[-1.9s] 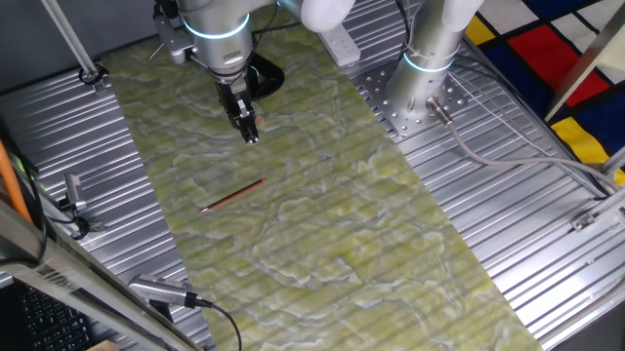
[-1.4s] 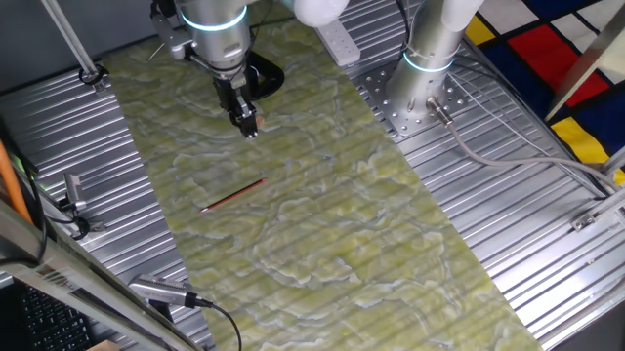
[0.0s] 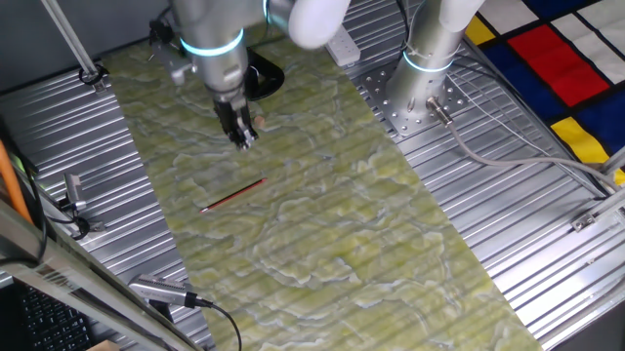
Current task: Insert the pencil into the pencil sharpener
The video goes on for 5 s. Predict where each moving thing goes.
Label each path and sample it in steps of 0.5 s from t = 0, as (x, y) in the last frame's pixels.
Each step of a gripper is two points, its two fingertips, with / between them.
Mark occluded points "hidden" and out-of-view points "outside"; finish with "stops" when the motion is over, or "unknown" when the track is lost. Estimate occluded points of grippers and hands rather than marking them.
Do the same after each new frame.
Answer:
gripper: (243, 150)/(243, 150) (247, 166)/(247, 166) (249, 169)/(249, 169) (249, 168)/(249, 168) (249, 167)/(249, 167) (249, 168)/(249, 168) (248, 168)/(248, 168) (248, 169)/(248, 169) (244, 176)/(244, 176) (239, 185)/(234, 179) (233, 192)/(229, 187)

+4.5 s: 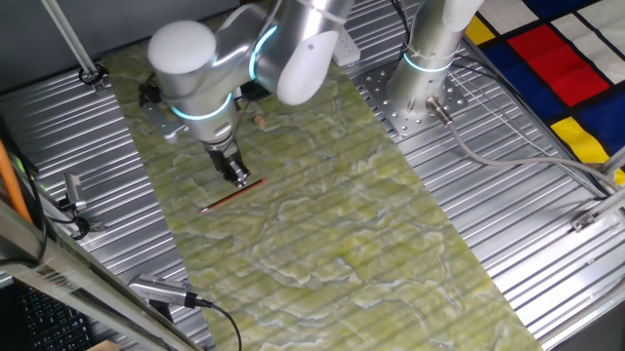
red and black pencil: (232, 195) (232, 195) (232, 195) (232, 195) (232, 194) (231, 194) (228, 191) (221, 181) (212, 164) (206, 151) (207, 148)
gripper: (239, 185)/(234, 179) (233, 192)/(229, 187) (232, 196)/(227, 191) (230, 199)/(226, 193) (231, 200)/(227, 195) (229, 199)/(227, 196) (226, 197)/(225, 195) (219, 187)/(218, 186) (209, 169)/(207, 168) (205, 153)/(203, 152) (206, 150)/(205, 149)

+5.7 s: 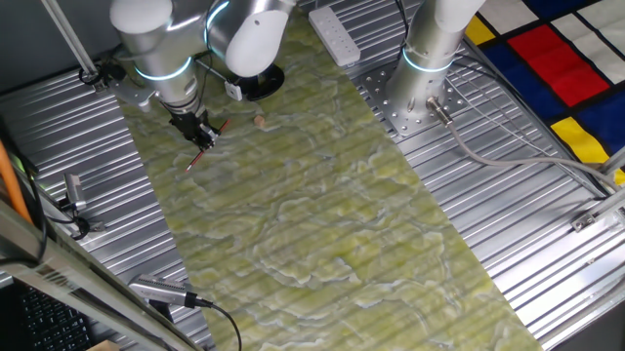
red and black pencil: (208, 144) (208, 145) (199, 137) (204, 131) (208, 124) (210, 119) (213, 116) (216, 113) (219, 110) (221, 108) (222, 105)
gripper: (206, 150)/(204, 149) (206, 149)/(204, 148) (200, 141)/(198, 141) (203, 134)/(201, 133) (206, 128)/(204, 127) (208, 125)/(206, 124) (211, 123)/(209, 122) (212, 119)/(210, 118) (216, 117)/(214, 116) (218, 114)/(216, 113) (220, 112)/(218, 111)

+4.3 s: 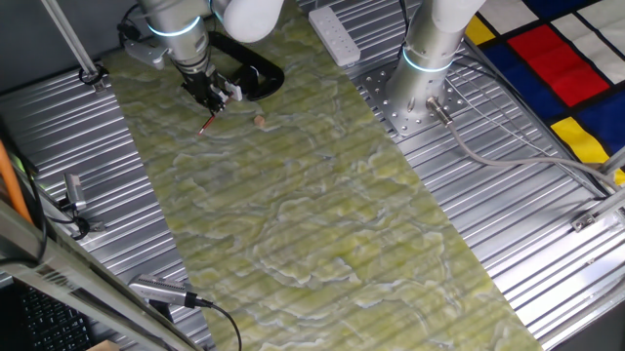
red and black pencil: (220, 109) (222, 106) (224, 104) (226, 102) stops
gripper: (217, 115)/(215, 114) (219, 113)/(217, 112) (220, 111)/(219, 110) (222, 108)/(221, 107) (224, 106)/(222, 106) (225, 106)/(223, 105) (226, 106)/(222, 104) (229, 111)/(216, 105) (226, 131)/(210, 119) stops

